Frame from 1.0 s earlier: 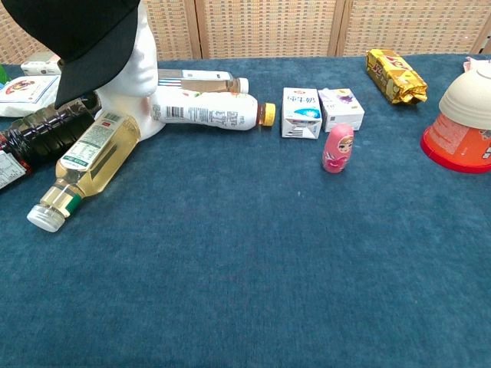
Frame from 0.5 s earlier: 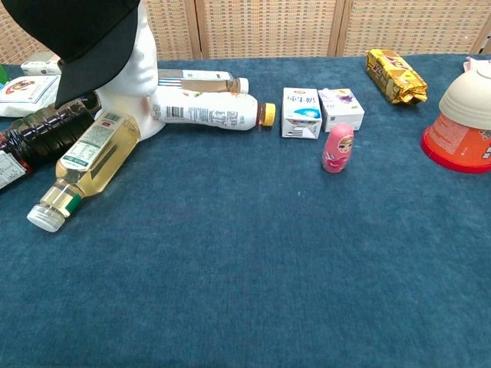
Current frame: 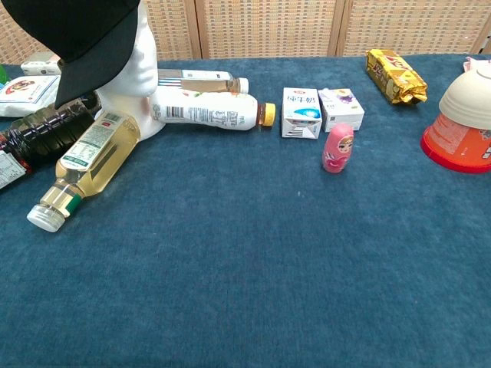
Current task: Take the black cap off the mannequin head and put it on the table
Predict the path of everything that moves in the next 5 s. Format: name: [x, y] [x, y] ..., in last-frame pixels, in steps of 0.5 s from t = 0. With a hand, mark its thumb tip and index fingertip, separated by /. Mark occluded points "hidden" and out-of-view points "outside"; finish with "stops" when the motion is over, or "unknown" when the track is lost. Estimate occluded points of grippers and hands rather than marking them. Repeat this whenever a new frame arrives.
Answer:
black baseball cap: [78, 31] [78, 31] [78, 31] [78, 31] [80, 30] [75, 14] [70, 9] [56, 7] [42, 4] hidden hidden
five-fingered robot hand: outside [34, 74]/[19, 0] [69, 87]/[52, 13] [93, 100]/[76, 40] [99, 100]/[74, 69] [80, 70]/[43, 34] [70, 56]/[31, 48] [61, 36]/[17, 45] [44, 2]/[4, 4] outside outside

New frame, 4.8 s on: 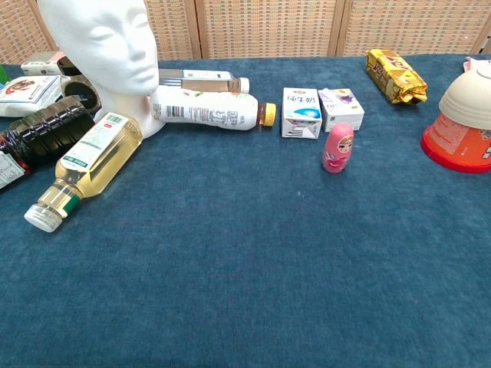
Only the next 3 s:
black baseball cap: hidden hidden [157, 0] [214, 64] [250, 120] [229, 123] [232, 166]
five-fingered robot hand: outside outside outside outside [205, 159]/[232, 119] [117, 97]/[104, 0] [5, 51]/[0, 0]

